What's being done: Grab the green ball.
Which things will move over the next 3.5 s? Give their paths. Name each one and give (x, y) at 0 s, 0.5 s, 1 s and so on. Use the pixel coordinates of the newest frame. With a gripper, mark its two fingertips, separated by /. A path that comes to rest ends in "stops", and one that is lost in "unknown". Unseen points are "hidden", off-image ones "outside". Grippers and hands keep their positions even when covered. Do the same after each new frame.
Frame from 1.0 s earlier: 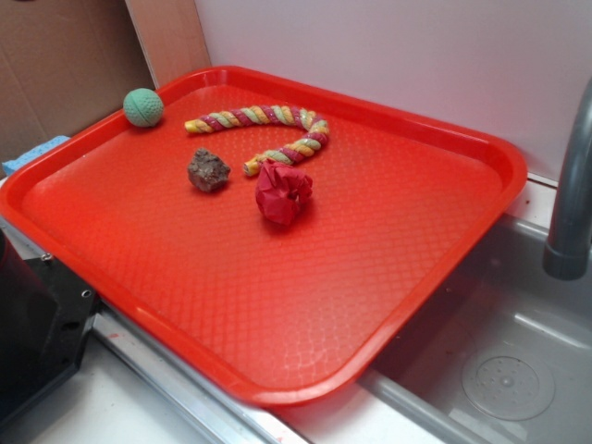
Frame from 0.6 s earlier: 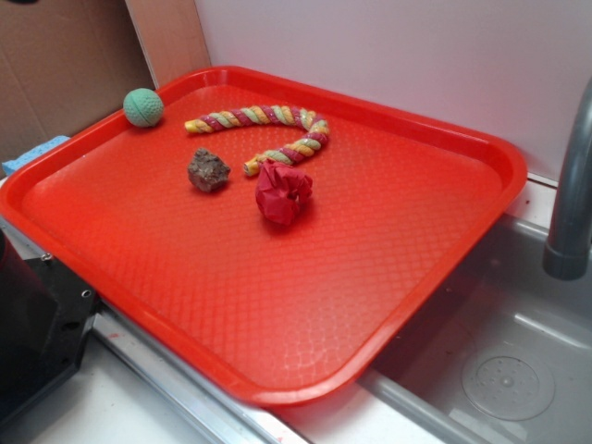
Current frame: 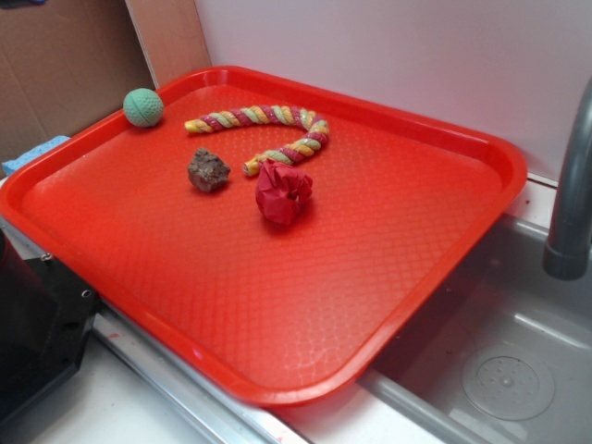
robot's right gripper: (38, 1)/outside (85, 29)/outside (102, 64)/(158, 31) (109, 100)/(158, 71) (113, 115)/(154, 92) (125, 110)/(154, 98) (155, 55)/(185, 49) outside

